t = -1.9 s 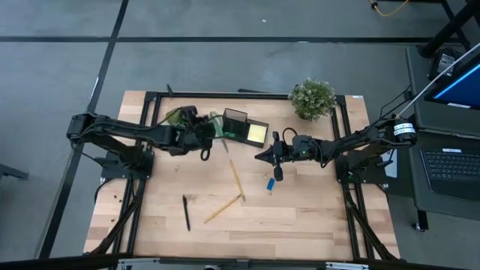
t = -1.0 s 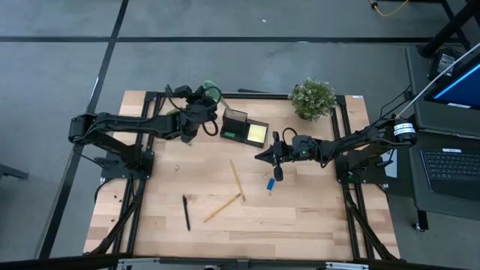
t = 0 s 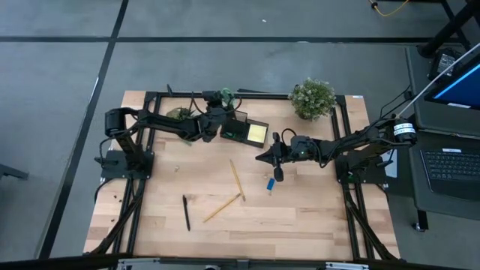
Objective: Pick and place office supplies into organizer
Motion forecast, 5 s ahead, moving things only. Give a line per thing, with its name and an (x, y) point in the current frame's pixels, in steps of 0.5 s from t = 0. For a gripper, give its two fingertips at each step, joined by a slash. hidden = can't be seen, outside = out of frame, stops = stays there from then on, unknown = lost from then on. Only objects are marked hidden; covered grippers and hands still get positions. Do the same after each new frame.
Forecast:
robot's left gripper: (220, 92)/(220, 92) (224, 96)/(224, 96) (223, 98)/(223, 98) (222, 99)/(222, 100) (223, 102)/(224, 105) (225, 105)/(226, 109) (231, 128)/(231, 128) (234, 159)/(234, 159) (238, 169)/(238, 169) (236, 175)/(236, 175) (239, 177)/(238, 178)
robot's right gripper: (256, 159)/(256, 158) (256, 159)/(256, 158) (256, 159)/(256, 158) (256, 159)/(256, 158) (256, 159)/(256, 158) (256, 159)/(256, 158) (256, 160)/(256, 160) (257, 175)/(257, 175) (262, 177)/(262, 177) stops

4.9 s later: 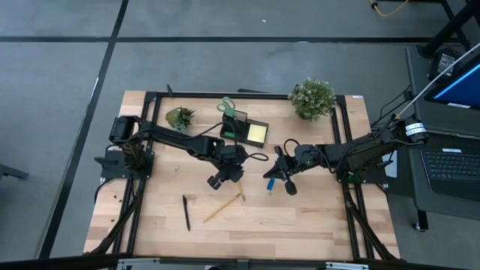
yellow pencil: (238, 180) (238, 180) (238, 180) (238, 180) (238, 180) (238, 180) (237, 181) (236, 181) (235, 181) (237, 164) (238, 147)
yellow pencil: (223, 208) (223, 208) (222, 207) (219, 206) (215, 202) (211, 199) (209, 196) (207, 194) stops
robot's left gripper: (237, 177)/(237, 178) (240, 176)/(238, 178) (239, 179)/(236, 182) (237, 177)/(234, 179) (237, 179)/(234, 182) (235, 181)/(232, 184) (233, 182)/(230, 184) (232, 182)/(231, 183) (233, 182)/(232, 183) (236, 175)/(235, 176) (239, 158)/(238, 159)

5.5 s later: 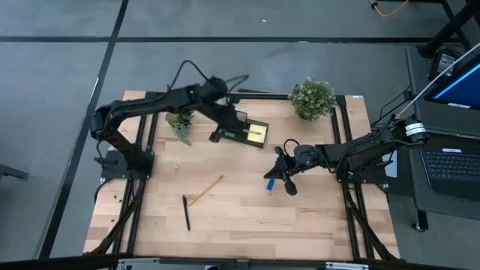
yellow pencil: (240, 130) (235, 116) (238, 112) (243, 111) (247, 109) (247, 109) (246, 110) (246, 111) (246, 112) stops
robot's left gripper: (244, 130)/(243, 131) (242, 114)/(241, 115) (245, 110)/(244, 111) (246, 109)/(246, 110) (249, 108)/(249, 109) (248, 107)/(248, 108) (246, 107)/(246, 108) (247, 109)/(247, 110) (248, 111)/(248, 113) stops

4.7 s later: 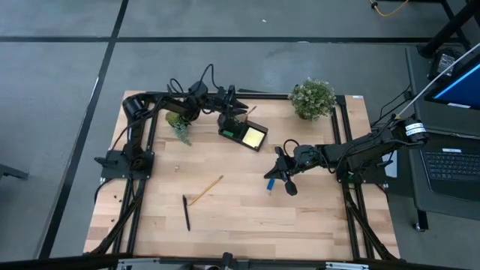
robot's left gripper: (249, 108)/(247, 112) (244, 120)/(242, 124) (226, 147)/(225, 150) (216, 173)/(216, 173) (212, 183)/(212, 184) stops
robot's right gripper: (264, 178)/(264, 177) (264, 178)/(264, 177) (264, 177)/(264, 177) (265, 180)/(264, 180) (266, 191)/(266, 191) stops

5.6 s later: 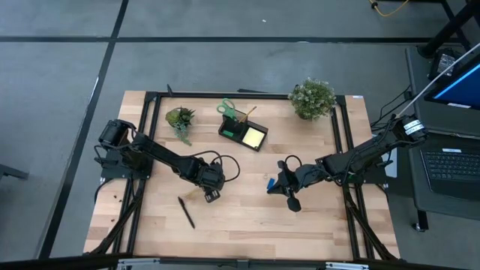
yellow pencil: (203, 185) (210, 179) (217, 171) (229, 151) (229, 126) (229, 108) (233, 106) (236, 107) (238, 111) stops
robot's left gripper: (211, 184)/(211, 185) (213, 184)/(214, 185) (226, 169)/(227, 170) (236, 147)/(236, 149) (235, 120)/(236, 122) (232, 102)/(232, 104) (235, 99)/(236, 100) (238, 104)/(238, 105) (239, 108)/(239, 109) (240, 111)/(240, 113) (240, 112)/(240, 115)

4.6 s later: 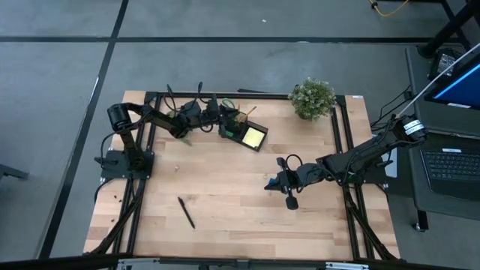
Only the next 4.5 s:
robot's left gripper: (240, 111)/(240, 113) (240, 112)/(240, 115) (241, 114)/(242, 117) (241, 138)/(241, 141) (221, 171)/(221, 171) (205, 187)/(205, 187) stops
robot's right gripper: (265, 189)/(265, 189) (265, 189)/(265, 189) (265, 189)/(265, 189) (264, 191)/(264, 191) (268, 189)/(268, 188) (269, 192)/(268, 185) (273, 188)/(270, 181) stops

